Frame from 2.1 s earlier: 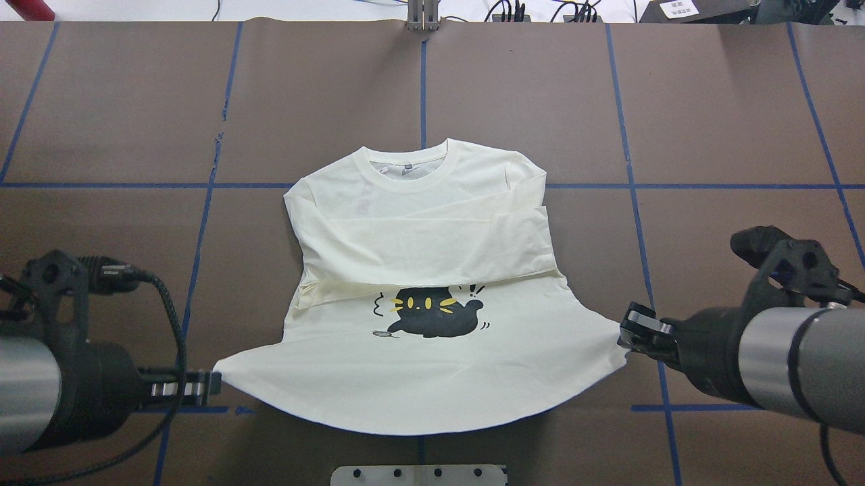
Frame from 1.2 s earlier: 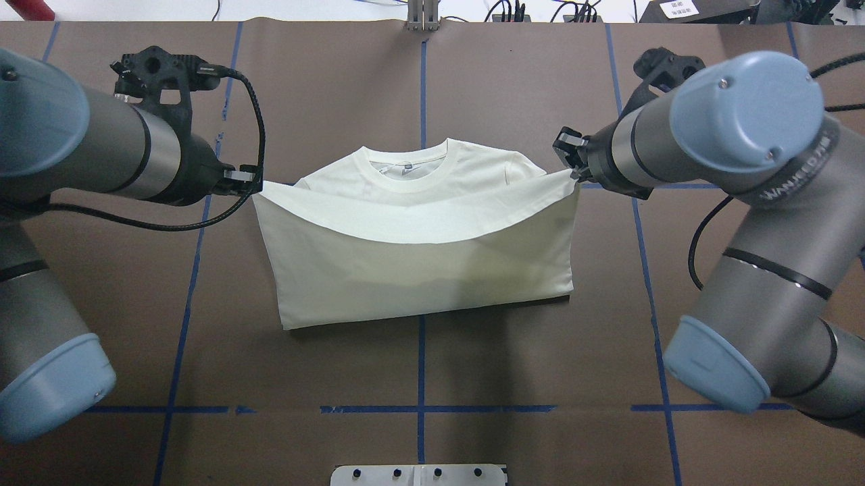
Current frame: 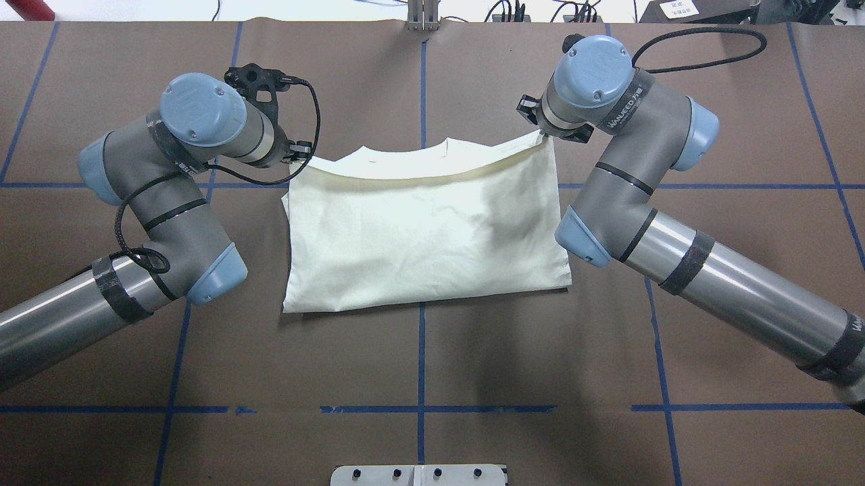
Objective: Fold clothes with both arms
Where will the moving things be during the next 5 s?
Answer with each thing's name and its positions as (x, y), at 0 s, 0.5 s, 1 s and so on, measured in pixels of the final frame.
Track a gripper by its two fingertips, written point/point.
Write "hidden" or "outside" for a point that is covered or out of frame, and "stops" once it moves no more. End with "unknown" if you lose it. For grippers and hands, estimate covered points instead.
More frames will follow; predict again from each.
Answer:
cream T-shirt with cat print: (426, 227) (426, 227) (426, 227) (426, 227) (426, 227) (426, 227) (426, 227) (394, 214) (377, 199) (364, 184) (355, 173)
robot's left gripper: (289, 158)/(289, 158) (289, 156)/(291, 157) (251, 169)/(296, 177) (247, 257)/(291, 261) (278, 301)/(301, 302) (285, 309)/(305, 310) (293, 307)/(294, 307) (244, 229)/(245, 230) (236, 126)/(237, 126) (258, 73)/(259, 73) (219, 65)/(250, 74)
robot's right gripper: (544, 130)/(545, 130) (530, 135)/(548, 141) (521, 125)/(568, 133) (525, 125)/(574, 133) (526, 125)/(575, 133) (526, 125)/(576, 133) (527, 125)/(576, 133) (529, 126)/(577, 134) (527, 125)/(576, 134) (520, 123)/(570, 134) (481, 121)/(524, 138)

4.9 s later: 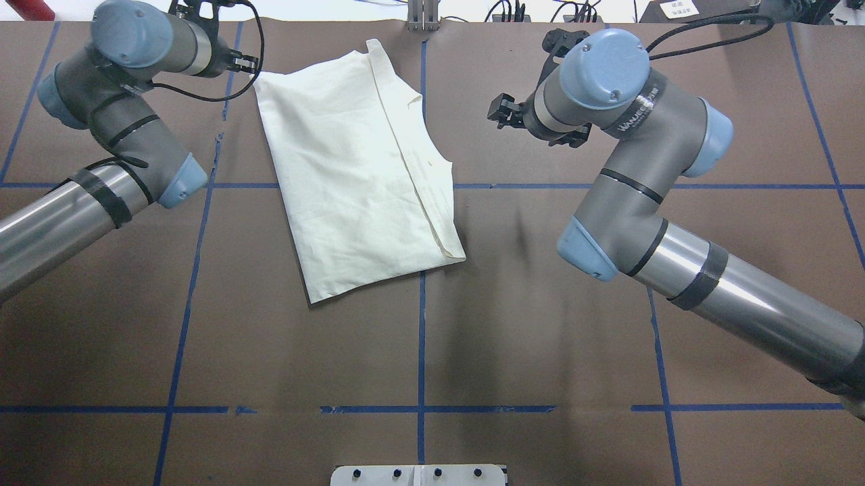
robot's left gripper: (231, 62)/(253, 68) (203, 69)/(247, 82) (203, 73)/(246, 87) stops
robot's right gripper: (499, 124)/(545, 139) (450, 130)/(480, 144) (433, 155)/(457, 165) (434, 170)/(457, 178) (439, 174)/(458, 181) (441, 177)/(455, 182) (447, 179)/(447, 179) (445, 178)/(445, 178) (443, 175)/(445, 176) (432, 169)/(457, 177) (434, 170)/(459, 179)

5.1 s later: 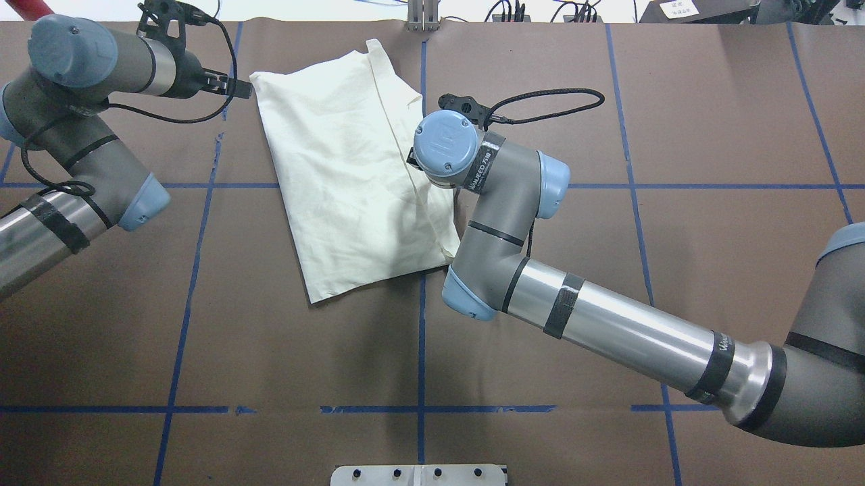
cream T-shirt with cat print: (355, 173) (355, 173) (355, 173) (355, 173) (355, 173) (372, 180) (397, 195) (416, 211) stops
robot's right gripper: (435, 171)/(460, 180) (438, 176)/(459, 183) (437, 179)/(456, 186) (444, 183)/(447, 184) (444, 182)/(444, 182) (457, 187)/(457, 187) (489, 222)/(489, 222) (499, 248)/(499, 248) (482, 252)/(509, 256) (456, 312)/(509, 309) (461, 331)/(505, 323)

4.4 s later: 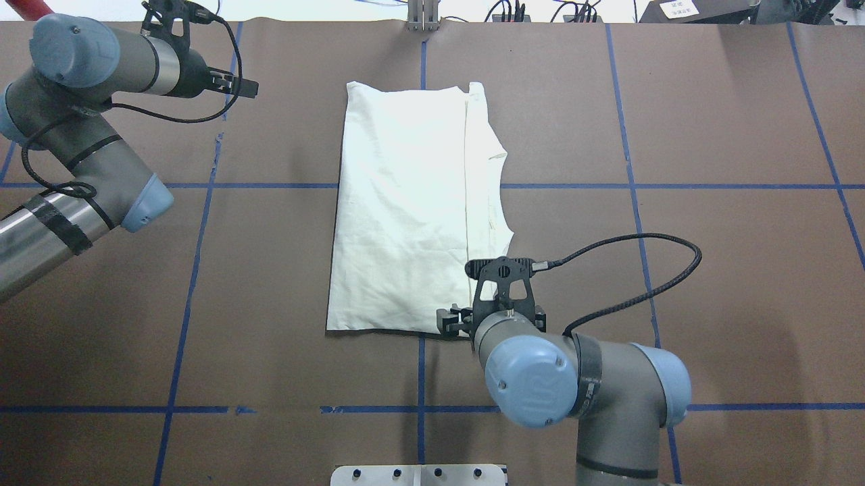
cream T-shirt with cat print: (416, 211) (416, 211) (416, 211) (416, 211) (416, 211) (420, 213) (427, 217) stops
robot's left gripper: (213, 76)/(256, 89) (213, 76)/(256, 89) (213, 76)/(256, 90) (213, 76)/(256, 90) (213, 76)/(256, 90) (213, 77)/(256, 90) (215, 79)/(258, 92) (216, 80)/(259, 94) (225, 84)/(267, 95) (268, 160)/(309, 158) (305, 274)/(338, 265)
robot's right gripper: (457, 305)/(510, 303) (459, 331)/(507, 323) (473, 331)/(494, 327) (474, 332)/(491, 328) (480, 331)/(483, 330) (491, 317)/(491, 317) (519, 332)/(519, 332) (521, 341)/(521, 341) (497, 320)/(523, 324) (470, 286)/(520, 303) (483, 275)/(528, 299)

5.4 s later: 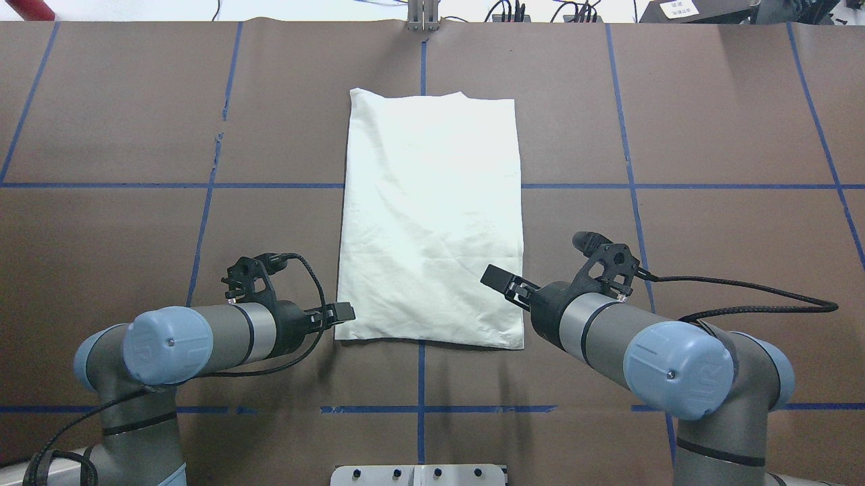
robot's left gripper: (321, 322)/(353, 312) (330, 328)/(357, 319) (334, 333)/(360, 324) (337, 338)/(363, 329) (340, 338)/(362, 330) (343, 337)/(356, 332) (349, 331)/(350, 331) (353, 329)/(354, 329) stops
robot's right gripper: (486, 275)/(530, 299) (488, 275)/(531, 300) (488, 274)/(532, 299) (488, 275)/(532, 299) (488, 275)/(532, 299) (487, 275)/(530, 299) (490, 276)/(530, 302) (492, 278)/(522, 309) (484, 288)/(512, 319) (483, 296)/(512, 327) (484, 297)/(512, 327)

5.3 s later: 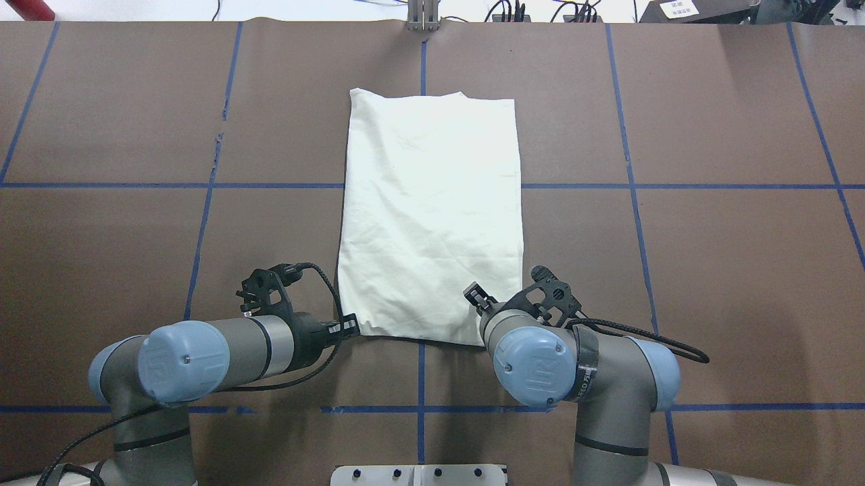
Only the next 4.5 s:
cream T-shirt with cat print: (431, 220) (431, 220) (431, 219) (429, 221) (420, 231) (412, 241) (408, 242) (413, 229) (416, 218) (415, 209)
robot's left gripper: (356, 329)/(357, 328) (356, 329)/(357, 328) (357, 329)/(358, 328) (359, 328)/(360, 328) (339, 339)/(340, 339) (327, 339)/(328, 339) (330, 260)/(331, 260) (328, 213)/(330, 213) (335, 201)/(336, 201) (332, 196)/(333, 196)
robot's right gripper: (478, 297)/(506, 326) (475, 291)/(501, 322) (480, 294)/(490, 306) (482, 293)/(483, 295) (486, 286)/(488, 288) (489, 298)/(490, 300) (477, 241)/(479, 243) (468, 196)/(469, 198) (462, 178)/(463, 180) (456, 167)/(457, 169)

